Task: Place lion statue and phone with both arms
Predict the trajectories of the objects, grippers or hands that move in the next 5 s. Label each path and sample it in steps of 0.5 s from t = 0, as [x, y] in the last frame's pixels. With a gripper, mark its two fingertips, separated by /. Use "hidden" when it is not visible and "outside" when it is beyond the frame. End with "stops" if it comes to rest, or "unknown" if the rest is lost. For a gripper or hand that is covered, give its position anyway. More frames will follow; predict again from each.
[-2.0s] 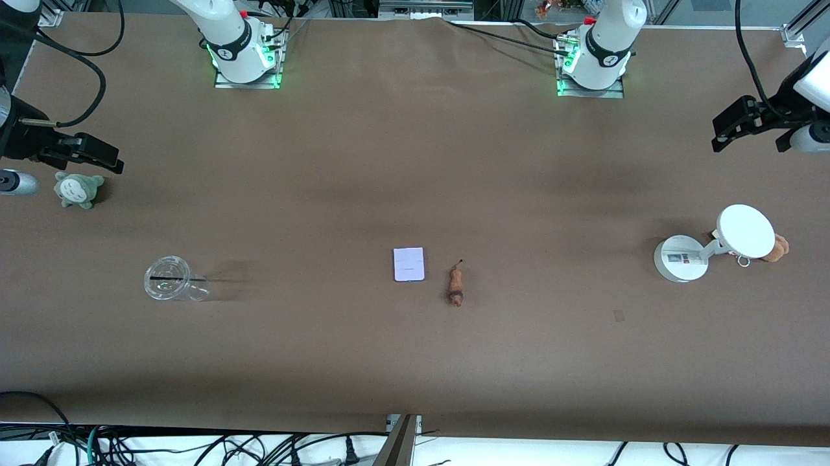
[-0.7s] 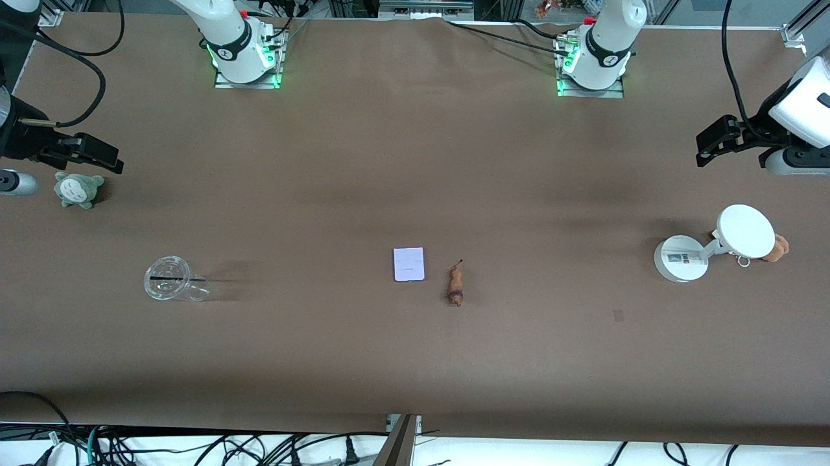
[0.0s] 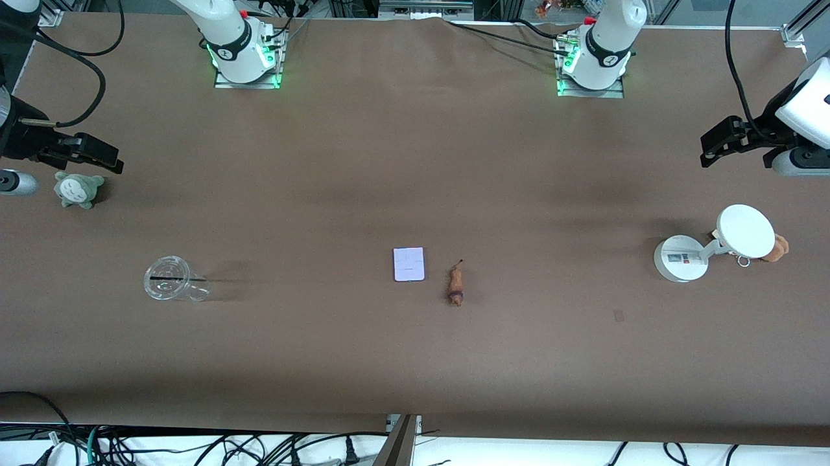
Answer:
small brown lion statue: [456, 283] [456, 283] [456, 283] [456, 283] [456, 283] [456, 283] [456, 283] [456, 283] [458, 285] [473, 287] [505, 288]
robot's left gripper: [704, 161]/[762, 162] [702, 164]/[759, 164] [677, 178]/[725, 177] [611, 214]/[653, 213] [525, 240]/[563, 234] [461, 254]/[496, 244] [434, 266]/[468, 254] [435, 283]/[468, 272] [442, 285]/[462, 279] [447, 290]/[459, 287] [487, 290]/[500, 287]
robot's right gripper: [68, 165]/[119, 169] [69, 165]/[119, 169] [70, 165]/[121, 169] [70, 165]/[121, 169] [69, 166]/[120, 169] [67, 166]/[117, 170] [66, 167]/[117, 171] [66, 167]/[117, 171] [77, 173]/[128, 177] [109, 191]/[158, 193] [176, 229]/[221, 231]

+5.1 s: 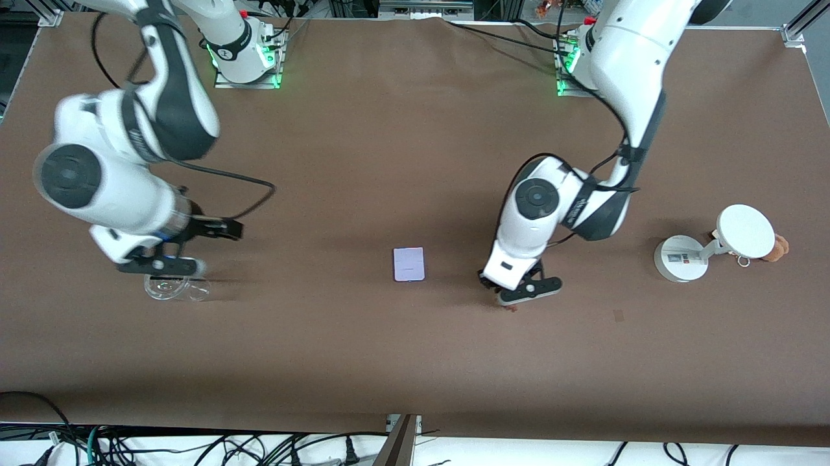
small brown lion statue: [510, 289] [566, 278] [610, 272] [626, 272] stops
robot's left gripper: [497, 288]/[510, 285] [564, 273]/[577, 271] [603, 270]/[616, 269] [617, 273]/[630, 272] [622, 273]/[635, 273] [625, 273]/[637, 273] [617, 273]/[649, 271] [608, 273]/[643, 272] [601, 272]/[638, 273] [594, 255]/[634, 256] [615, 222]/[659, 220]
robot's right gripper: [191, 234]/[235, 237] [297, 263]/[335, 269] [364, 265]/[399, 270] [392, 262]/[425, 265] [392, 264]/[425, 266] [397, 265]/[426, 267] [373, 278]/[400, 281] [306, 300]/[325, 302] [382, 269]/[414, 271] stops

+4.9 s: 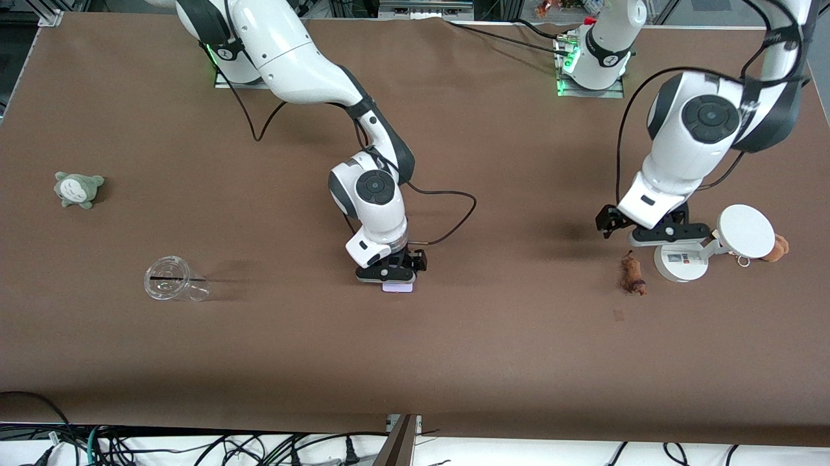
lavender folded phone: [398, 274] [398, 274] [398, 274] [372, 288] [321, 293] [262, 294] [244, 292] stops
robot's left gripper: [606, 234]/[649, 231] [646, 189]/[696, 184] [719, 156]/[777, 153] [740, 156]/[799, 156] [762, 159]/[822, 161] [757, 144]/[818, 146] [737, 137]/[791, 140] [753, 140]/[806, 141] [754, 149]/[810, 149] [747, 160]/[802, 161] [738, 162]/[793, 163]
robot's right gripper: [380, 273]/[414, 275] [381, 272]/[415, 274] [382, 274]/[415, 275] [367, 284]/[396, 286] [284, 296]/[316, 298] [235, 292]/[266, 293] [228, 289]/[258, 290] [226, 287]/[257, 289] [211, 292]/[248, 294] [166, 265]/[210, 269] [118, 208]/[166, 214]

